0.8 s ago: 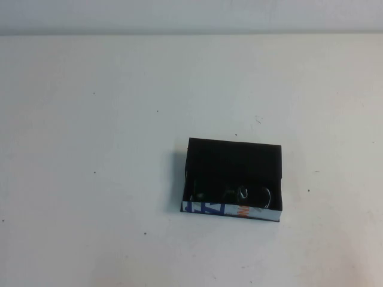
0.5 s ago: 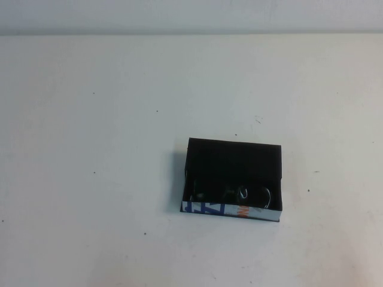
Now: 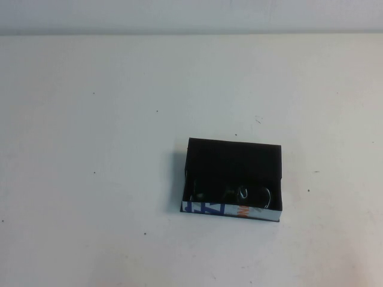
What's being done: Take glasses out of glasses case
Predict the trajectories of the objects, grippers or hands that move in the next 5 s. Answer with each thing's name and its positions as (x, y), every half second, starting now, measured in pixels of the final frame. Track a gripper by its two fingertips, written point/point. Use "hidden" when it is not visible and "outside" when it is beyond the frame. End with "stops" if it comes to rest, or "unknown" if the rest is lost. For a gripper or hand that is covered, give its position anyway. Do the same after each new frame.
black-framed glasses: (231, 195) (231, 195) (231, 195) (231, 195) (231, 195) (232, 199) (233, 203) (233, 201) (235, 184) (276, 177) (350, 206)
black glasses case with printed side: (232, 179) (232, 179) (232, 179) (232, 179) (232, 179) (233, 183) (234, 187) (234, 186) (234, 181) (232, 175) (232, 172)
robot's right gripper: outside outside outside outside (367, 164)/(367, 164) (304, 157)/(304, 157) (249, 186)/(250, 182) (231, 201)/(234, 185) (227, 193)/(228, 188) (255, 141)/(258, 139) (357, 210)/(361, 210)

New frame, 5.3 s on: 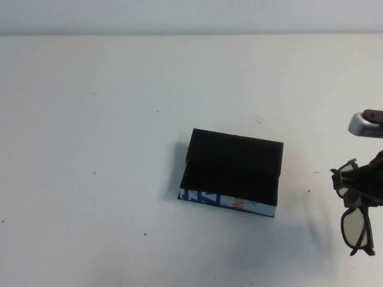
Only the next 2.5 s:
black-framed glasses: (354, 207) (342, 220) stops
robot's right gripper: (352, 206)/(356, 207) (336, 219)/(344, 220) (352, 166)/(367, 165) outside outside outside

